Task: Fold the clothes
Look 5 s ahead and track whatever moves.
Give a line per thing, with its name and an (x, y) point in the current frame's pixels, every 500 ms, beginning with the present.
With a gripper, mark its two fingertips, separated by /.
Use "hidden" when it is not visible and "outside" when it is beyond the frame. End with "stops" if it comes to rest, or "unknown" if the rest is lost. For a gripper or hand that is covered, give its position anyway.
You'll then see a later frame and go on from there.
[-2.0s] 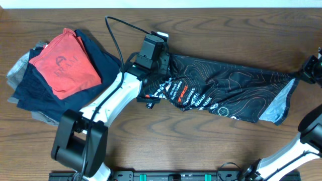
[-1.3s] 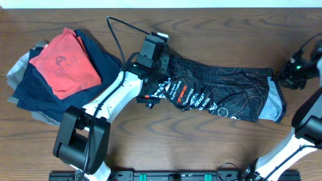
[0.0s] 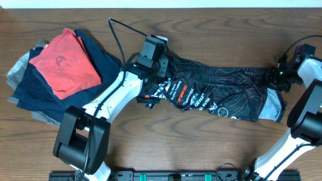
robot's left gripper: (159, 60)/(160, 60) (159, 60)/(160, 60) (159, 60)/(160, 60) (159, 61)/(160, 61) (159, 61)/(159, 62) (155, 68)/(156, 68) (150, 84)/(151, 84) (165, 84)/(165, 84) (173, 85)/(188, 90) (149, 88)/(170, 85) (156, 95)/(172, 92)
robot's right gripper: (261, 83)/(265, 86) (261, 84)/(265, 86) (260, 83)/(264, 86) (262, 85)/(262, 85) (281, 77)/(281, 77) (310, 73)/(310, 73) outside (321, 72)/(321, 72) (318, 75)/(318, 75) stops

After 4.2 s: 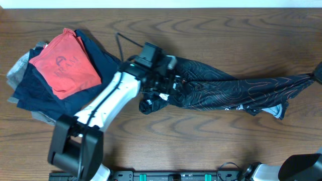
black patterned jersey: (215, 89) (215, 89) (215, 89) (216, 89) (215, 89) (213, 88) (212, 87) (213, 82) (208, 92) (208, 88) (214, 46)
robot's left gripper: (161, 85)/(181, 89) (151, 90)/(170, 86) (155, 96)/(171, 93) (160, 93)/(173, 91) (165, 94)/(174, 93) (167, 97)/(167, 97) (130, 59)/(131, 59) (102, 54)/(102, 54) (97, 55)/(98, 55) (134, 29)/(134, 29) outside
robot's right gripper: (319, 74)/(319, 74) (319, 74)/(319, 74) (319, 74)/(319, 74) (319, 74)/(319, 74) (319, 74)/(319, 74) (319, 75)/(319, 75) (320, 71)/(320, 71) outside outside (321, 37)/(321, 37) outside

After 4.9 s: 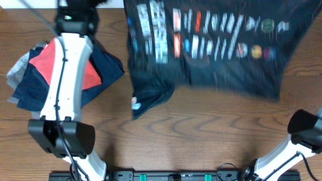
black patterned jersey: (214, 45) (212, 53) (211, 61) (211, 68) (211, 74) (211, 77) (209, 75) (208, 73) (207, 73) (208, 74) (210, 81)
robot's left gripper: outside outside (141, 74)/(142, 74) (141, 129)/(142, 129) (142, 127)/(142, 127) (143, 87)/(143, 87) (144, 81)/(144, 81) (136, 94)/(147, 90) (125, 102)/(137, 99) (125, 103)/(133, 101) (126, 116)/(133, 113)
robot's right gripper: outside outside outside (305, 116)/(305, 116) (308, 113)/(308, 113) (299, 96)/(299, 96) (298, 79)/(299, 80) (289, 85)/(295, 89) (280, 104)/(290, 111) (285, 112)/(285, 112) (297, 127)/(297, 127)

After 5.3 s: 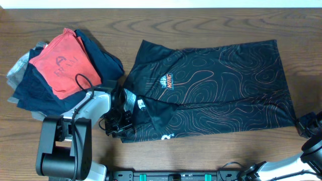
black patterned jersey: (210, 92) (210, 92) (210, 92) (210, 92) (210, 92) (211, 94) (212, 95) (212, 95) (212, 95) (211, 98) (208, 102)
robot's left gripper: (126, 137)/(134, 134) (124, 91)/(139, 88) (130, 49)/(145, 48) (136, 50)/(148, 50) (148, 50)/(148, 50) (147, 61)/(147, 60) (149, 67)/(149, 67) (152, 69)/(153, 69) (151, 69)/(152, 69) (149, 68)/(149, 68) (140, 75)/(140, 75)
robot's right gripper: (304, 135)/(304, 135) (313, 106)/(316, 110) (283, 95)/(288, 100) (279, 96)/(285, 101) (271, 83)/(282, 89) (267, 47)/(284, 52) (265, 41)/(280, 47) (266, 40)/(278, 46) (263, 41)/(268, 44) (277, 55)/(277, 55) (303, 66)/(305, 67)

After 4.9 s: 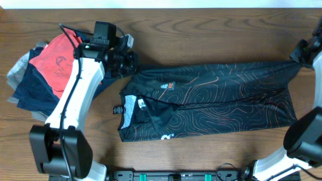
black patterned jersey: (209, 101) (207, 108) (205, 113) stops
robot's left gripper: (140, 70)/(141, 70) (139, 98)/(139, 98) (141, 101)/(141, 101) (141, 100)/(142, 100) (141, 99)/(142, 99) (141, 91)/(142, 91) (140, 84)/(140, 84) (142, 111)/(143, 111) (137, 122)/(140, 121) (134, 121)/(145, 119) (135, 118)/(146, 116)
robot's right gripper: (304, 61)/(305, 61) (300, 90)/(302, 91) (276, 86)/(284, 90) (271, 83)/(279, 87) (270, 86)/(275, 89) (283, 73)/(283, 73) (296, 69)/(296, 69) (300, 100)/(300, 100) (297, 111)/(303, 115) (283, 97)/(299, 105) (276, 100)/(294, 107)

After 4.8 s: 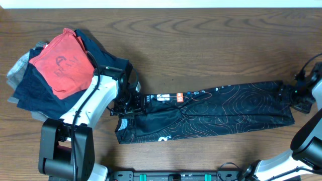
black patterned jersey: (205, 112) (205, 112) (210, 112) (214, 112) (201, 114) (195, 115) stops
robot's left gripper: (135, 118)/(146, 116) (135, 118)/(146, 116) (135, 117)/(146, 115) (130, 115)/(141, 112) (130, 114)/(141, 111) (130, 114)/(141, 111) (130, 114)/(141, 111) (130, 114)/(141, 111) (130, 113)/(141, 111) (129, 114)/(142, 110) (125, 118)/(142, 114)
robot's right gripper: (277, 99)/(295, 107) (273, 103)/(288, 108) (284, 108)/(284, 108) (286, 95)/(286, 95) (239, 98)/(239, 98) (213, 106)/(213, 106) (208, 104)/(220, 103) (212, 102)/(226, 102) (217, 104)/(217, 104) (197, 95)/(203, 94) (221, 94)/(231, 95)

